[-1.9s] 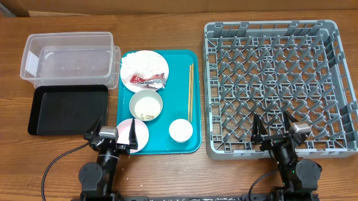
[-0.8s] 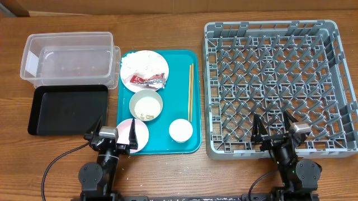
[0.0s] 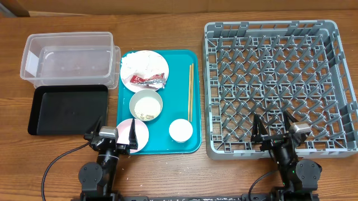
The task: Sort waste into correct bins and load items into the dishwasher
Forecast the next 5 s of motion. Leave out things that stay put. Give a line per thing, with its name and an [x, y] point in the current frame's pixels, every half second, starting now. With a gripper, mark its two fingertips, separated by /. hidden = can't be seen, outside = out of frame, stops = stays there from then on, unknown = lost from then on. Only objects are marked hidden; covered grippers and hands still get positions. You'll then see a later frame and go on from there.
crumpled white napkin: [140, 64] [140, 64] [140, 64] [140, 64] [140, 64] [140, 64] [140, 64] [142, 66] [143, 42] [119, 26] [62, 59]
red and silver wrapper: [148, 81] [148, 81] [148, 81] [148, 81] [148, 81] [148, 81] [148, 81] [146, 80] [143, 58] [123, 39] [86, 56]
robot's left gripper: [102, 117]/[133, 120] [102, 117]/[132, 120] [94, 110]/[128, 114] [89, 40]/[127, 56] [127, 29]/[150, 48] [131, 53]/[149, 68] [143, 65]/[158, 79] [146, 67]/[158, 78] [150, 73]/[150, 73] [111, 27]/[112, 27] [54, 46]/[67, 41]
robot's right gripper: [256, 115]/[284, 111] [256, 115]/[284, 110] [257, 114]/[286, 108] [267, 104]/[301, 97] [259, 83]/[288, 83] [246, 90]/[272, 92] stops

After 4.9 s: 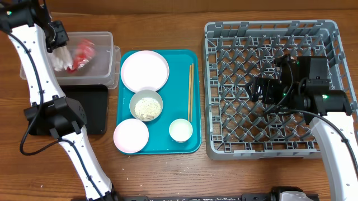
crumpled white napkin: [60, 58] [68, 61] stops
red and silver wrapper: [82, 55] [102, 63] stops
grey bowl: [146, 105] [146, 105] [146, 105] [146, 105] [146, 105] [145, 100] [144, 90] [118, 85] [89, 88] [77, 88] [73, 83]
leftover rice: [147, 108] [147, 108] [147, 108] [147, 108] [147, 108] [146, 104] [144, 95] [117, 89] [85, 95] [74, 106] [73, 113]
robot's left gripper: [57, 46]/[63, 43] [51, 44]/[78, 33] [66, 28]/[99, 23] [157, 87]/[174, 88] [159, 111]/[167, 111] [162, 110]/[162, 110] [164, 93]/[164, 93] [128, 80]/[129, 80] [94, 83]/[94, 83] [76, 88]/[76, 88] [66, 81]/[66, 81]

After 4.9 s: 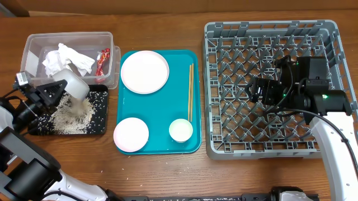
grey bowl: [72, 84] [79, 77] [87, 70] [141, 71] [148, 88] [154, 105] [156, 108] stops
white cup: [181, 131] [181, 131] [181, 131] [181, 131] [181, 131] [181, 131] [181, 131] [181, 131] [183, 128] [185, 103] [187, 64]
robot's left gripper: [66, 82]/[66, 82] [65, 80]/[65, 80] [76, 72]/[76, 72] [152, 73]/[152, 73] [163, 105]/[163, 105] [158, 103]/[173, 106] [166, 109]/[180, 114] [170, 117]/[183, 124] [176, 121]/[180, 123] [188, 109]/[188, 109] [184, 66]/[184, 66]
robot's right gripper: [246, 89]/[271, 92] [246, 90]/[271, 93] [246, 91]/[271, 94] [246, 90]/[271, 93] [246, 90]/[271, 93] [246, 90]/[271, 93] [246, 89]/[271, 92] [246, 89]/[271, 92] [246, 89]/[271, 92] [241, 87]/[264, 89] [203, 71]/[218, 65]

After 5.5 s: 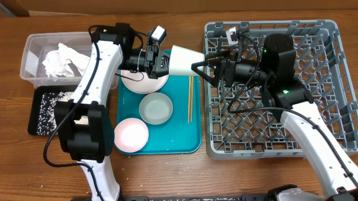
white cup: [186, 61] [187, 62] [189, 64] [194, 64] [203, 66] [219, 86] [230, 118] [228, 133] [227, 137] [225, 140] [225, 140]
robot's left gripper: [184, 65]/[184, 65] [184, 66]/[184, 66] [190, 70]/[190, 69] [190, 70]/[190, 68] [181, 67]/[181, 64] [174, 71]/[179, 69] [164, 75]/[172, 74] [162, 76]/[170, 76] [162, 77]/[170, 76] [160, 78]/[169, 77] [148, 56]/[158, 57]
robot's right gripper: [192, 68]/[202, 59] [190, 70]/[199, 61] [189, 70]/[195, 63] [190, 69]/[195, 64] [206, 65]/[213, 64] [217, 88]/[229, 94] [225, 116]/[243, 121] [222, 131]/[241, 135] [221, 134]/[239, 138] [214, 125]/[237, 131] [196, 94]/[216, 97]

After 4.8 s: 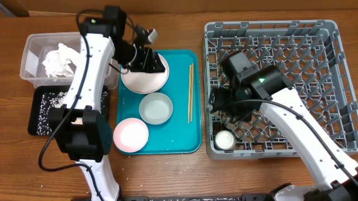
grey bowl: [156, 108] [156, 108] [156, 108] [156, 108] [156, 107] [155, 107] [166, 88] [242, 11] [237, 23] [232, 36] [232, 35]
robot's left gripper: [154, 69]/[164, 69] [132, 43]/[145, 44] [104, 40]/[133, 40] stops
robot's right gripper: [208, 108]/[231, 114] [175, 94]/[193, 94] [168, 103]/[178, 104] [173, 107]/[173, 107] [171, 107]/[174, 107] [171, 107]/[172, 107] [186, 86]/[186, 86] [249, 30]/[249, 30] [251, 25]/[252, 25] [240, 35]/[240, 35] [240, 34]/[240, 34]

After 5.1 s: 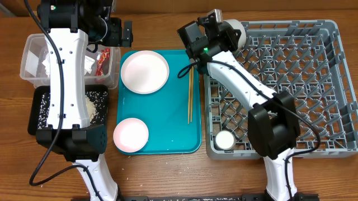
grey bowl: [232, 35] [233, 38] [227, 41] [225, 46] [222, 50] [220, 54] stops
small pink bowl: [131, 135] [131, 135] [131, 135] [131, 135] [131, 135] [136, 131] [160, 108] [184, 86] [213, 73] [236, 64] [240, 75]
robot's right gripper: [241, 35]/[241, 35] [243, 37]/[243, 37] [227, 41]/[231, 39] [204, 52]/[221, 40] [145, 85]/[170, 78] [145, 125]/[156, 124] [151, 128]/[151, 128] [205, 86]/[206, 86] [257, 62]/[257, 62] [243, 63]/[243, 63] [251, 74]/[251, 74]

